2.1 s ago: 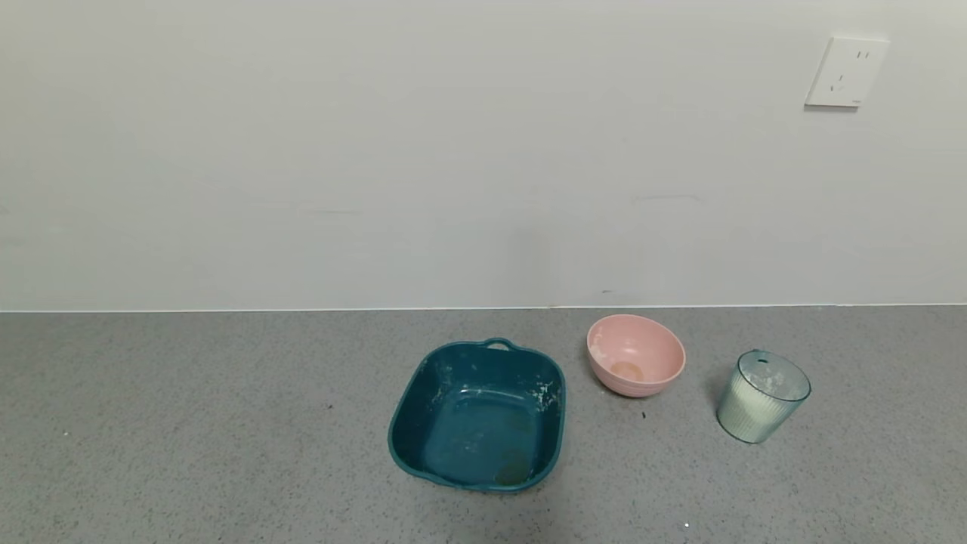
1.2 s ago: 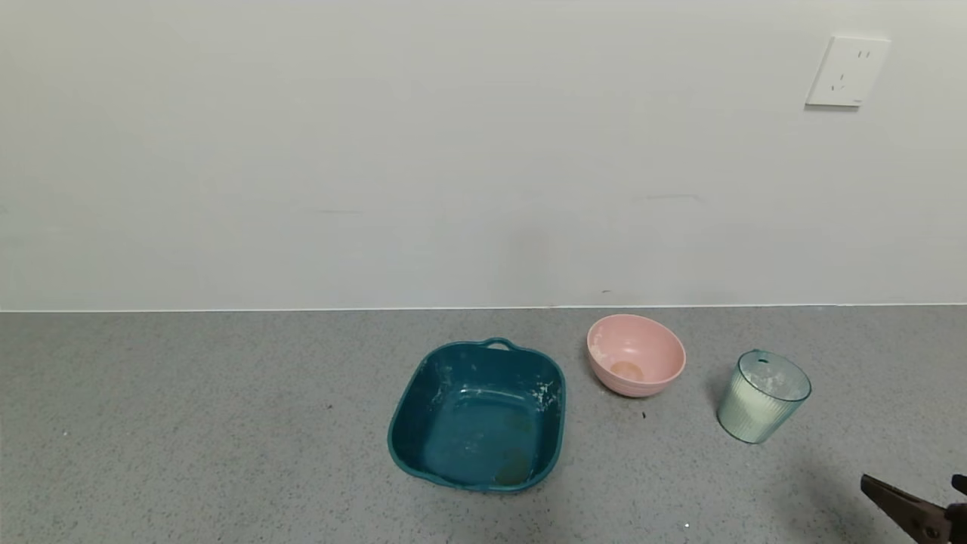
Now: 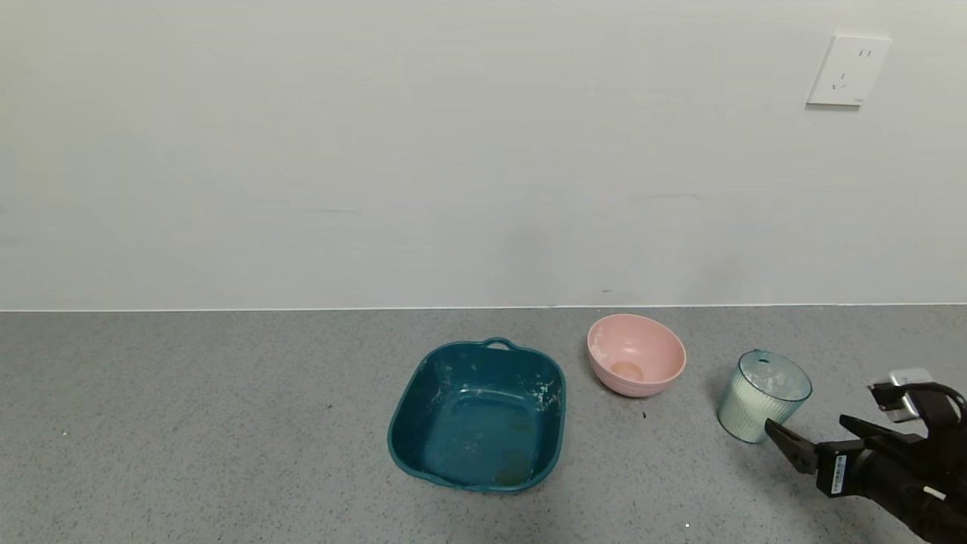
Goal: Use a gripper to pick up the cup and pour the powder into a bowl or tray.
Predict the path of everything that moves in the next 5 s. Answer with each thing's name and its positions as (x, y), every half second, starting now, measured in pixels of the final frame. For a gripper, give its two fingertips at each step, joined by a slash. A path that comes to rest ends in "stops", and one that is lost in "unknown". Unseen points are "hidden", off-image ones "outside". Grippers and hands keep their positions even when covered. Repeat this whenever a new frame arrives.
translucent ribbed cup of powder: (762, 396) (762, 396) (762, 396) (763, 396) (766, 388) (768, 368) (771, 348) (771, 318) (762, 294) (748, 282) (732, 273)
robot's right gripper: (771, 426)/(843, 420) (751, 438)/(817, 430) (741, 419)/(805, 412) (735, 408)/(797, 400) (742, 409)/(790, 403) (743, 403)/(791, 397) (746, 377)/(794, 370) (748, 331)/(797, 318) (746, 311)/(794, 290) (733, 300)/(777, 269) (732, 302)/(766, 262)

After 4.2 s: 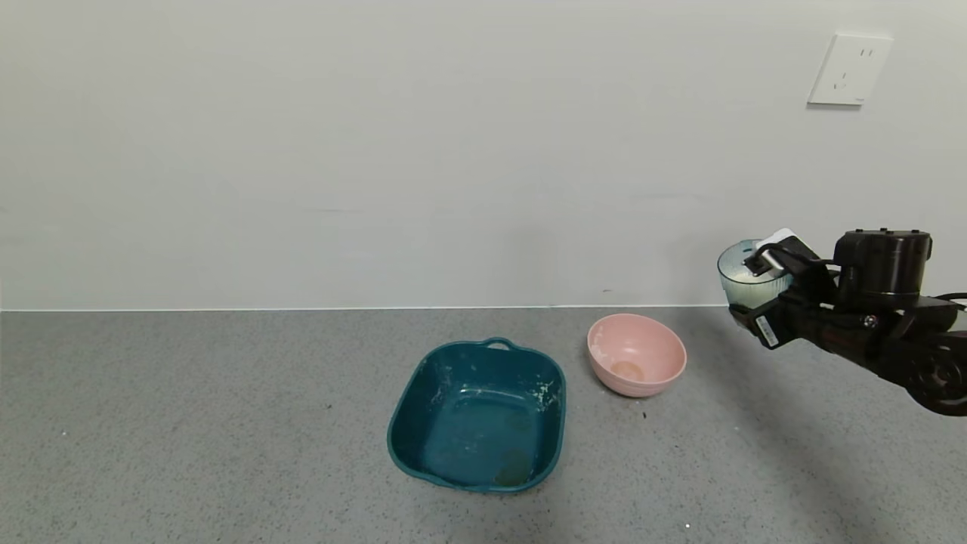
translucent ribbed cup of powder: (757, 287) (742, 278) (726, 269) (712, 266) (700, 269) (693, 274) (689, 284) (687, 292) (687, 296) (690, 295) (695, 289)
robot's right gripper: (741, 306)/(787, 281) (728, 301)/(769, 267) (731, 296)/(761, 252) (720, 290)/(738, 243) (715, 292)/(724, 244) (711, 293)/(709, 247) (709, 304)/(700, 259) (710, 309)/(697, 266) (712, 312)/(696, 270) (714, 313)/(697, 270) (720, 313)/(705, 269)

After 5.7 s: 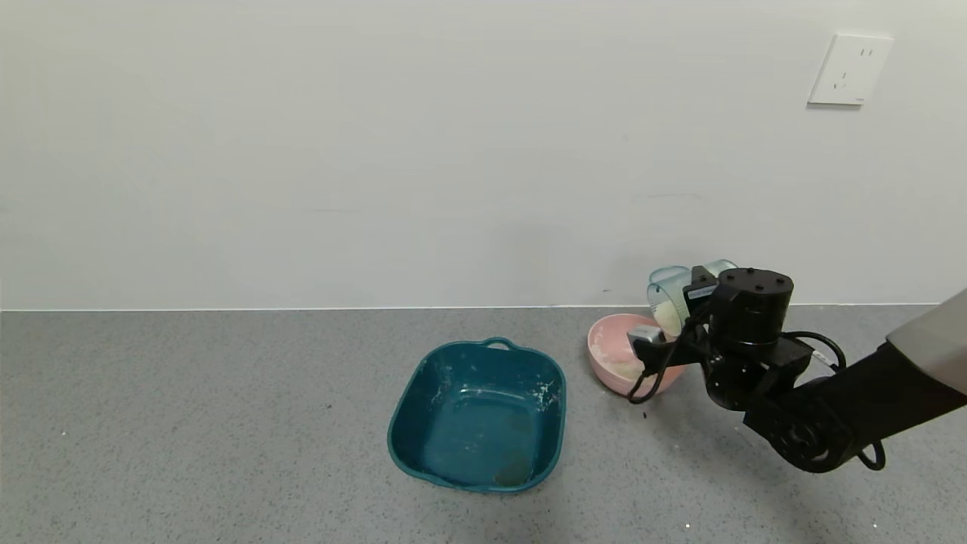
translucent ribbed cup of powder: (692, 296) (703, 284) (715, 286) (716, 298) (717, 310) (725, 322) (740, 339) (751, 363) (746, 385) (738, 402) (733, 410)
robot's right gripper: (713, 313)/(700, 271) (720, 302)/(721, 256) (723, 310)/(742, 266) (716, 328)/(755, 293) (704, 324)/(758, 303) (693, 332)/(750, 321) (709, 349)/(768, 343) (722, 376)/(782, 373) (716, 395)/(773, 393) (709, 417)/(764, 414) (707, 423)/(761, 420)

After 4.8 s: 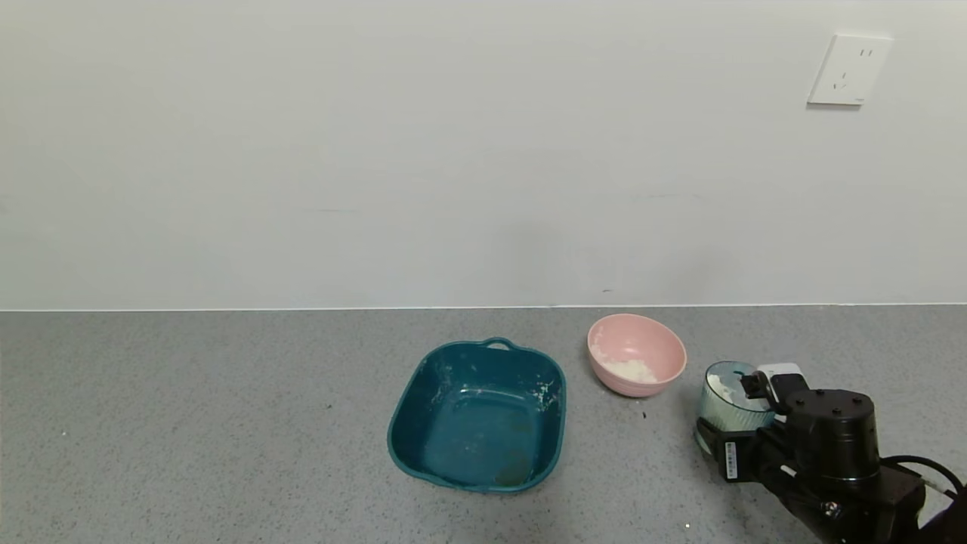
robot's right gripper: (708, 422)/(762, 419) (707, 424)/(761, 421) (702, 424)/(764, 420) (698, 424)/(767, 419) (707, 424)/(780, 419) (734, 431)/(815, 424) (767, 446)/(855, 440) (800, 462)/(893, 457) (862, 492)/(958, 491) (940, 537)/outside outside

